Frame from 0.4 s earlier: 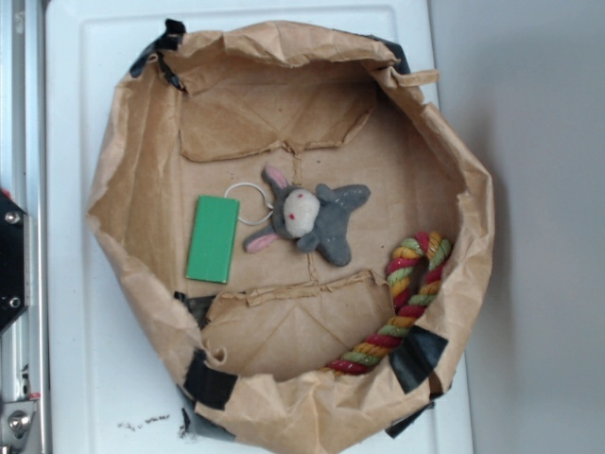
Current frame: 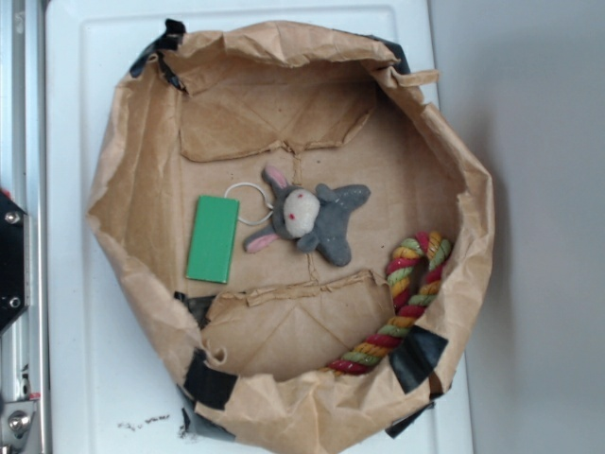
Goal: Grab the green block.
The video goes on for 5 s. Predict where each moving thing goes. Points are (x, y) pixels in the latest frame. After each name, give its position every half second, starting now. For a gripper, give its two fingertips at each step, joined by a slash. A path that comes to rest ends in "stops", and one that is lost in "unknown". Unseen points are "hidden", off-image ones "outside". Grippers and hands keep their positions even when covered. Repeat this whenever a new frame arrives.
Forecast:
robot's right gripper: outside (37, 230)/(41, 389) (130, 240)/(163, 379) (177, 230)/(252, 331) (197, 225)/(270, 320) (207, 199)/(273, 272) (197, 174)/(257, 240) (174, 193)/(239, 262) (161, 211)/(234, 273) (232, 258)/(304, 310) (241, 250)/(309, 306)

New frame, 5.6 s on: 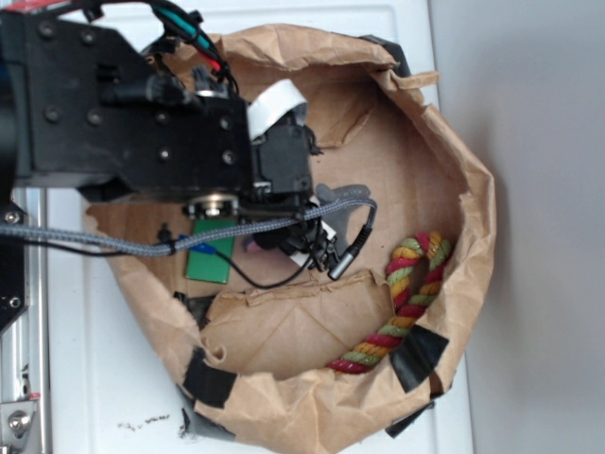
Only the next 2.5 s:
gray plush bunny: (312, 217) (312, 217) (312, 217) (312, 217) (316, 216) (328, 214)
robot's right gripper: (248, 214)/(312, 274) (223, 196)/(282, 257) (186, 225)/(256, 281) (181, 265)/(251, 315) (224, 261)/(287, 307) (234, 265)/(286, 297)

